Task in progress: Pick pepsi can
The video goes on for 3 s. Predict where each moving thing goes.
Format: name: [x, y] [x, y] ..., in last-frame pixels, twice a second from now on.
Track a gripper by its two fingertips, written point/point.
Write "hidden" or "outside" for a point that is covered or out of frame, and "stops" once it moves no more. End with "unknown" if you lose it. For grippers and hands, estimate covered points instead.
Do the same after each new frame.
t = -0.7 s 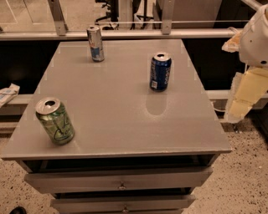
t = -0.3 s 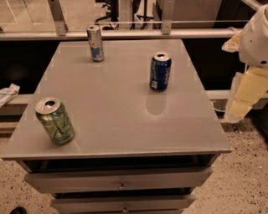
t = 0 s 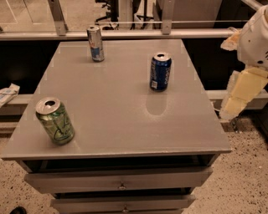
robot gripper: [224, 116]/[222, 46] [204, 103]/[212, 44] [187, 95]/[200, 45] [170, 89]/[187, 46] [152, 84]/[173, 48] [148, 81]/[166, 50] [150, 71]/[162, 53]

